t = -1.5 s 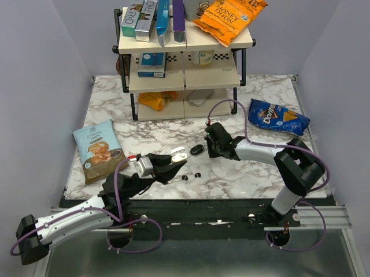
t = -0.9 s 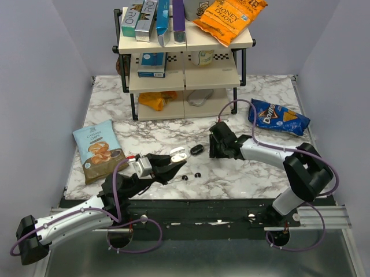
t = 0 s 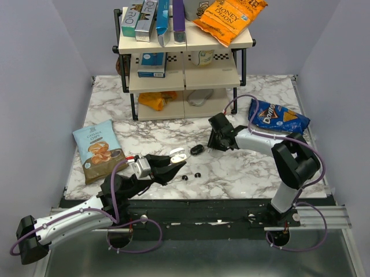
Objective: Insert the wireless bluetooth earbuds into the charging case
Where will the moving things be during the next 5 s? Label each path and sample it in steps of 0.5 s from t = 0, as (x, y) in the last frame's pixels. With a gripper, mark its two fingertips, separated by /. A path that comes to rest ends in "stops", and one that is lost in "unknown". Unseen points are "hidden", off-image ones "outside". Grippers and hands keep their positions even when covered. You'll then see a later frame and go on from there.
white charging case: (178, 155) (177, 157) (177, 159) (176, 159) (175, 159) (175, 159) (176, 159) (177, 159) (177, 159) (178, 159) (186, 148)
robot's left gripper: (183, 156)/(186, 161) (184, 157)/(187, 162) (183, 159)/(185, 164) (181, 159)/(184, 164) (180, 159)/(183, 164) (181, 160)/(184, 165) (182, 160)/(185, 165) (182, 159)/(185, 164) (182, 159)/(185, 164) (183, 159)/(186, 164) (189, 150)/(192, 155)
robot's right gripper: (209, 146)/(216, 148) (209, 146)/(216, 148) (210, 147)/(216, 149) (208, 150)/(216, 152) (209, 151)/(215, 152) (210, 151)/(214, 152) (208, 150)/(216, 151) (209, 150)/(216, 151) (211, 149)/(214, 150) (218, 152)/(220, 152) (221, 118)/(224, 118)

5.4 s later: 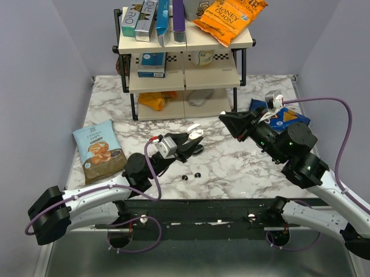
white charging case: (195, 132) (205, 121) (206, 120) (206, 119) (205, 119) (205, 119) (205, 119) (205, 119) (205, 119) (204, 118) (197, 125)
white earbud: (223, 113) (212, 117) (207, 118) (205, 117) (205, 117) (204, 117) (204, 117) (204, 117) (203, 118) hidden (198, 129)
robot's left gripper: (199, 132)/(203, 136) (210, 120)/(213, 125) (211, 119)/(215, 124) (211, 119)/(215, 124) (210, 119)/(214, 124) (210, 119)/(214, 123) (211, 119)/(215, 124) (211, 119)/(215, 124) (210, 119)/(214, 124) (209, 118)/(213, 122) (202, 121)/(206, 126)
robot's right gripper: (221, 115)/(223, 113) (210, 118)/(212, 117) (204, 119)/(206, 117) (203, 119)/(205, 117) (204, 118)/(206, 117) (204, 117)/(207, 116) (204, 117)/(206, 115) (203, 117)/(206, 115) (200, 118)/(207, 115) (204, 114)/(213, 111) (216, 109)/(224, 106)

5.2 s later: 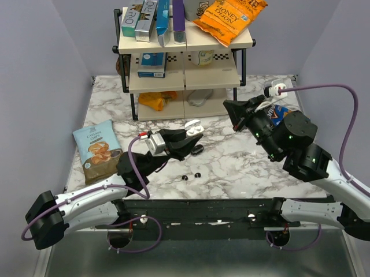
white charging case: (194, 128) (198, 139) (200, 139) (198, 136) (183, 125) hidden hidden hidden hidden hidden hidden
white earbud: (198, 129) (202, 140) (203, 140) hidden hidden hidden hidden hidden hidden hidden hidden
robot's left gripper: (199, 128)/(203, 133) (203, 139)/(206, 145) (204, 137)/(207, 143) (201, 133)/(205, 138) (182, 132)/(185, 132) (182, 142)/(185, 141) (182, 142)/(185, 141) (178, 145)/(183, 143) (154, 144)/(169, 139) (167, 149)/(183, 144) (173, 147)/(186, 145)
robot's right gripper: (224, 101)/(224, 101) (198, 115)/(198, 115) (195, 124)/(195, 124) (203, 126)/(203, 126) (218, 137)/(219, 137) (217, 143)/(219, 143) (218, 145)/(220, 144) (217, 146)/(221, 144) (214, 148)/(225, 145) (212, 147)/(225, 144) (213, 152)/(216, 151)

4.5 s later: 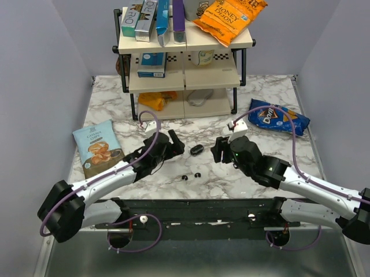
black charging case: (197, 149) (197, 149) (196, 149) (196, 149) (193, 148) (190, 148) (189, 148) (189, 148) (190, 146) (191, 145) hidden
robot's left gripper: (167, 149)/(183, 144) (173, 147)/(186, 145) (176, 140)/(189, 140) (166, 145)/(182, 145) (163, 149)/(179, 149) (162, 147)/(180, 149) (162, 137)/(180, 140) (154, 146)/(170, 147) (154, 147)/(170, 147) (159, 147)/(177, 147) (185, 139)/(200, 143)
robot's right gripper: (212, 147)/(225, 144) (213, 152)/(216, 151) (207, 156)/(207, 156) (204, 150)/(204, 150) (200, 146)/(200, 146) (201, 140)/(210, 138) (196, 154)/(206, 151) (187, 153)/(187, 153) (190, 153)/(190, 153) (200, 154)/(207, 152) (214, 153)/(222, 150)

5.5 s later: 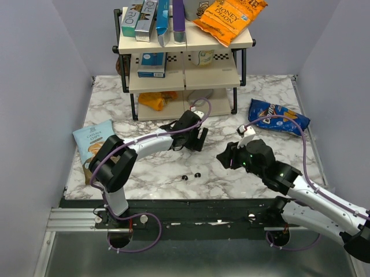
black charging case: hidden hidden hidden hidden hidden hidden hidden (188, 138) (187, 152) stops
robot's left gripper: (187, 141)/(202, 146) (184, 142)/(199, 148) (184, 143)/(198, 150) (185, 143)/(199, 150) (185, 143)/(199, 150) (185, 144)/(199, 150) (186, 144)/(198, 150) (181, 133)/(194, 139) (184, 145)/(195, 157) (187, 147)/(197, 161) (187, 147)/(198, 160)
robot's right gripper: (217, 155)/(225, 153) (218, 159)/(226, 156) (220, 160)/(228, 158) (221, 162)/(229, 159) (222, 164)/(230, 161) (222, 164)/(230, 161) (223, 163)/(230, 161) (217, 147)/(227, 143) (200, 147)/(212, 137) (191, 153)/(202, 143) (189, 154)/(201, 144)

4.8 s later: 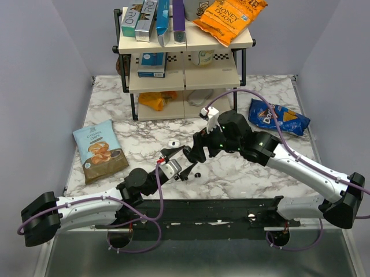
black charging case: (189, 154) (188, 153) (188, 152) (188, 151) (188, 151) (191, 149) (200, 149) (203, 151) (199, 152) stops
robot's left gripper: (187, 147)/(198, 161) (186, 147)/(197, 161) (184, 146)/(195, 160) (184, 146)/(196, 159) (184, 146)/(195, 159) (182, 142)/(198, 158) (181, 139)/(195, 156) (202, 152)/(203, 170) (203, 155)/(203, 171) (202, 152)/(203, 167) (202, 150)/(204, 163)
robot's right gripper: (189, 155)/(200, 145) (190, 153)/(202, 143) (193, 148)/(207, 139) (190, 150)/(199, 143) (191, 147)/(193, 146) (195, 145)/(195, 145) (206, 144)/(206, 144) (204, 146)/(204, 146) stops

